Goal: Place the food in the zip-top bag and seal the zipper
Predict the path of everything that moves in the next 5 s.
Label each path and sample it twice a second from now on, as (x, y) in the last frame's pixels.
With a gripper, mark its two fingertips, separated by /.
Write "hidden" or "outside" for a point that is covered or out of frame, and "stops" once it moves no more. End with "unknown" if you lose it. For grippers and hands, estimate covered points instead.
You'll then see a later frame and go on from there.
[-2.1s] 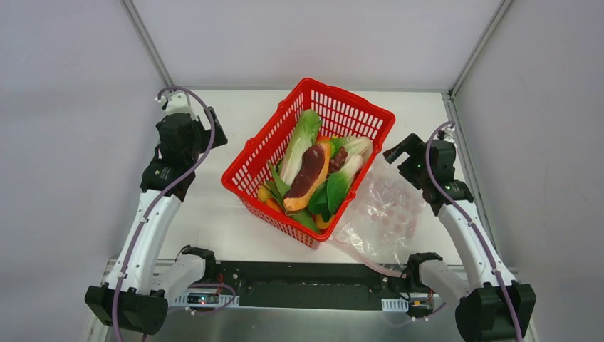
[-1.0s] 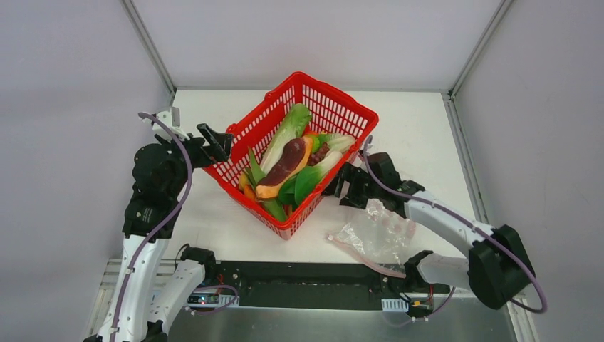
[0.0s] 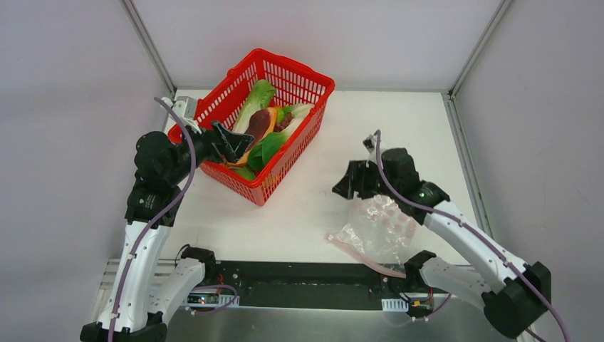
clear zip-top bag: (380, 218) (381, 218) (381, 218) (381, 218) (375, 208) (376, 179) (377, 181) (376, 182) (375, 180) (369, 172) (367, 168)
robot's left gripper: (228, 131)/(252, 134) (229, 130)/(252, 133) (229, 132)/(252, 135) (229, 133)/(252, 136) (233, 136)/(255, 139) (286, 155)/(304, 171) (323, 173)/(339, 184) (334, 177)/(345, 182) (342, 178)/(343, 179) (328, 169)/(328, 169) (336, 168)/(336, 168)
robot's right gripper: (333, 189)/(348, 187) (332, 231)/(348, 225) (340, 244)/(361, 238) (344, 247)/(359, 243) (342, 226)/(342, 226) (345, 164)/(345, 164) (349, 169)/(350, 169) (351, 171)/(351, 171) (353, 167)/(353, 167) (374, 168)/(374, 168) (358, 171)/(370, 176)

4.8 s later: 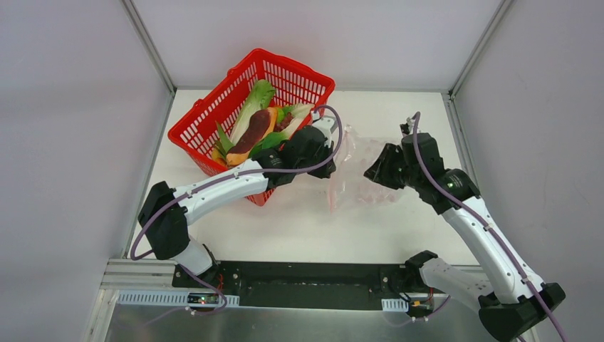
robot's left gripper: (334, 167)/(334, 167) (339, 169)/(340, 169) (341, 169)/(341, 169) (336, 169)/(336, 169) (322, 155)/(323, 155) (319, 154)/(334, 159) (269, 122)/(294, 130) (234, 135)/(257, 136) (243, 143)/(253, 143) (249, 146)/(250, 146) (236, 134)/(237, 134)
robot's right gripper: (366, 173)/(373, 175) (339, 171)/(351, 175) (344, 167)/(352, 169) (354, 163)/(355, 163) (373, 155)/(374, 155) (360, 158)/(360, 158) (354, 153)/(355, 153) (352, 158)/(352, 158) stops

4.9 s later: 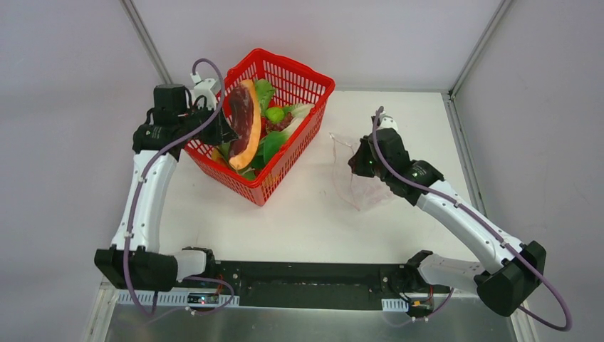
dark red and orange meat slab: (244, 124) (290, 164) (310, 195) (318, 191) (324, 192) (332, 196) (340, 196) (343, 196) (338, 192) (340, 195) (342, 196)
robot's left gripper: (237, 134)/(237, 134) (275, 165)/(275, 166) (296, 196)/(297, 197) (306, 188)/(307, 189) (316, 192)/(316, 193) (322, 192)/(322, 193) (313, 181)/(328, 195) (308, 200)/(326, 210) (311, 190)/(328, 197) (310, 198)/(326, 205) (318, 206)/(320, 207)
robot's right gripper: (351, 161)/(351, 161) (353, 159)/(353, 159) (354, 156)/(354, 156) (351, 162)/(352, 162) (348, 166)/(348, 166) (342, 177)/(342, 177) (345, 170)/(345, 170) stops

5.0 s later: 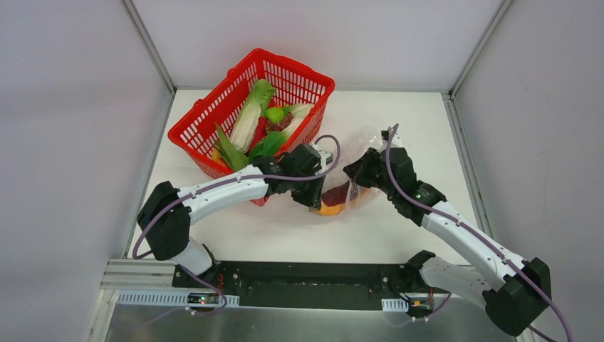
clear zip-top bag: (356, 171) (356, 167) (357, 164) (359, 165) (363, 174) (369, 179) stops
dark red and orange meat slab: (343, 196) (347, 180) (351, 168) (356, 172) (361, 188) (367, 197) stops
robot's left gripper: (319, 206)/(320, 207) (323, 188)/(324, 189) (333, 181)/(334, 182) (339, 183)/(340, 183) (339, 195)/(341, 195) (344, 200)/(348, 202) (340, 191)/(355, 199) (292, 153)/(317, 165) (247, 136)/(276, 141) (260, 140)/(283, 145) (270, 154)/(272, 154)
robot's right gripper: (345, 168)/(345, 168) (346, 166)/(347, 166) (340, 164)/(340, 164) (341, 156)/(341, 157) (344, 154)/(344, 154) (351, 156)/(351, 156) (353, 159)/(353, 160) stops

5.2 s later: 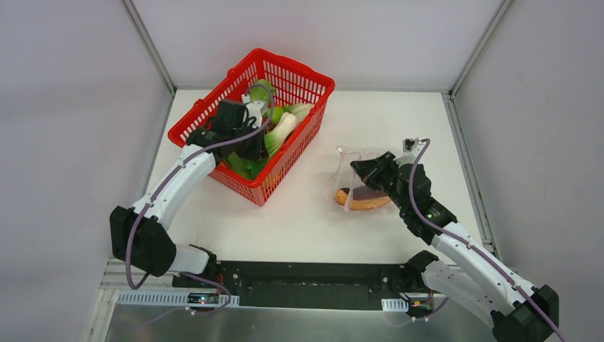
dark red and orange meat slab: (365, 197) (365, 197) (365, 197) (364, 195) (362, 195) (355, 196) stops
green and white bok choy: (268, 145) (255, 135) (272, 140) (290, 173) (311, 189) (322, 187) (332, 191) (340, 194) (342, 193) (343, 189) (345, 182)
robot's left gripper: (265, 154)/(267, 154) (250, 144)/(252, 144) (265, 148)/(267, 149) (287, 180)/(289, 181) (305, 195)/(307, 196) (318, 188)/(319, 189) (326, 187)/(334, 192) (317, 196)/(329, 203) (321, 202)/(327, 205) (327, 196)/(328, 196) (339, 186)/(340, 186)
robot's right gripper: (352, 162)/(353, 163) (352, 162)/(353, 162) (353, 162)/(353, 162) (355, 160)/(355, 160) (353, 160)/(354, 160) (343, 165)/(343, 165) stops

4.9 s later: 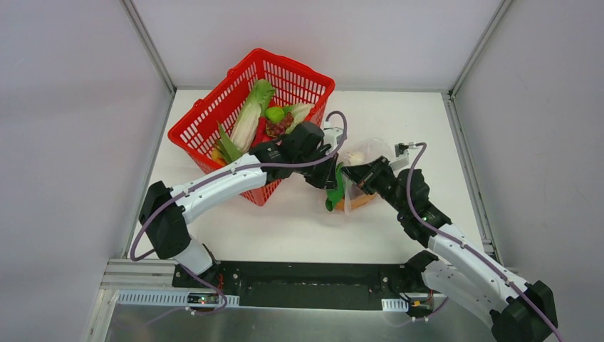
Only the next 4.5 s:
clear zip-top bag: (365, 175) (358, 178) (359, 177) (364, 176) (363, 173) (358, 165) (349, 157) (368, 164) (351, 173) (349, 176)
dark red and orange meat slab: (356, 196) (352, 196) (352, 193) (359, 192) (358, 188) (351, 175) (331, 159) (357, 173) (342, 185) (340, 187)
green and white bok choy: (344, 181) (348, 184) (352, 186) (358, 184) (358, 180) (354, 171) (349, 167) (373, 168) (356, 177) (354, 179)
robot's left gripper: (337, 187)/(338, 187) (343, 189)/(343, 190) (344, 189)/(347, 194) (347, 187)/(351, 194) (336, 177)/(350, 197) (293, 143)/(314, 168) (281, 154)/(304, 173) (264, 144)/(290, 158) (236, 134)/(265, 139) (231, 115)/(256, 116)
robot's right gripper: (342, 168)/(342, 168) (341, 163)/(341, 163) (344, 161)/(344, 162) (348, 161)/(349, 161) (352, 160)/(352, 160) (384, 127)/(385, 127) (372, 138)/(372, 138) (366, 128)/(367, 128) (361, 147)/(362, 147) (360, 150)/(360, 150)

